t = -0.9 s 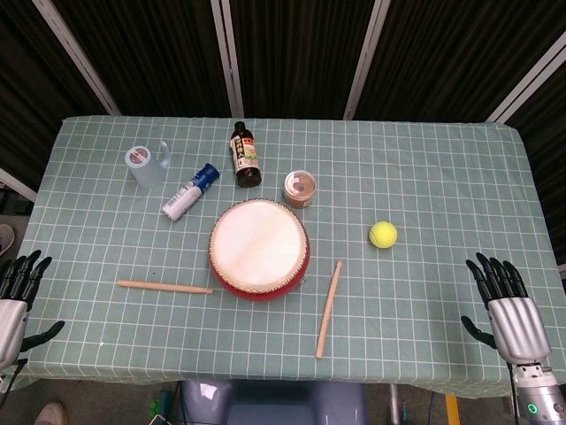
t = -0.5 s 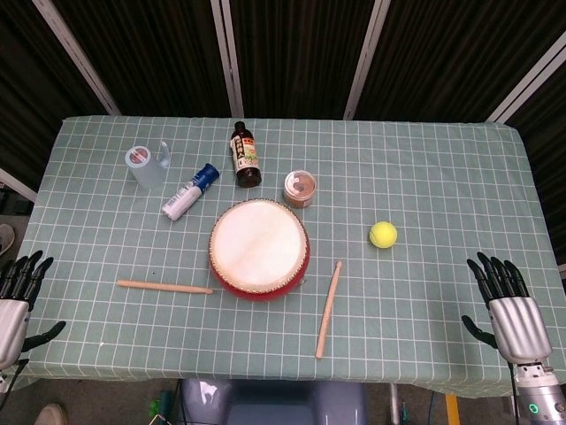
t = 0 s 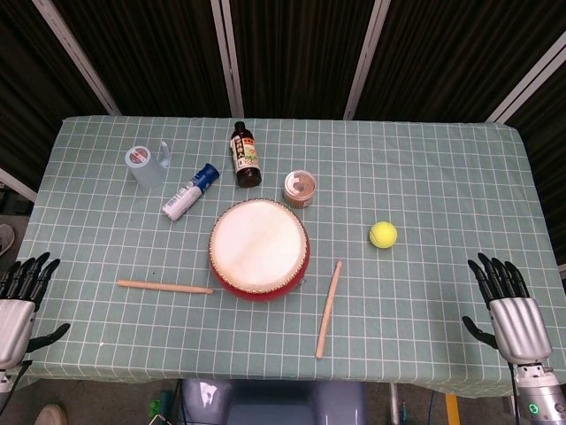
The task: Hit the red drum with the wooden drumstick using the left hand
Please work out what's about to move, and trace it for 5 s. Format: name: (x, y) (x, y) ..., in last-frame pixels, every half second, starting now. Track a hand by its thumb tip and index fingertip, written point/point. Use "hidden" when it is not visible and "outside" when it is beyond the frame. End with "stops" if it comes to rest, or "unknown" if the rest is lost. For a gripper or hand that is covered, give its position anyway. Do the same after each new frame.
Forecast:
wooden drumstick: (165, 287) (165, 287) (165, 287) (165, 287) (165, 287) (166, 287) (175, 276) (193, 242) (200, 239) (191, 240) (207, 206)
left hand: (70, 325)/(59, 260) (99, 301)/(101, 257) (126, 293)/(128, 268) (144, 290)/(146, 276) (149, 292)/(150, 280) (149, 290)/(151, 280) (153, 277)/(154, 268) (171, 245)/(170, 235) (180, 242)/(178, 233) (171, 243)/(169, 235) (187, 208)/(185, 197)

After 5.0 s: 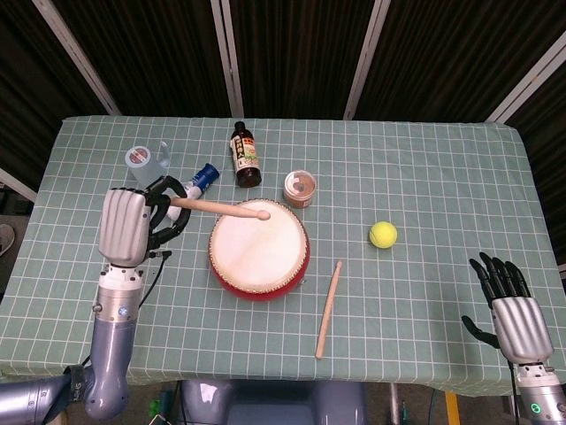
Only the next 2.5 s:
wooden drumstick: (207, 206) (180, 247) (180, 238) (155, 275) (146, 288) (156, 294)
left hand: (187, 208)/(185, 197) (164, 251)/(162, 243) (163, 248)/(159, 239) (138, 276)/(138, 266) (132, 290)/(133, 277) (130, 297)/(134, 269)

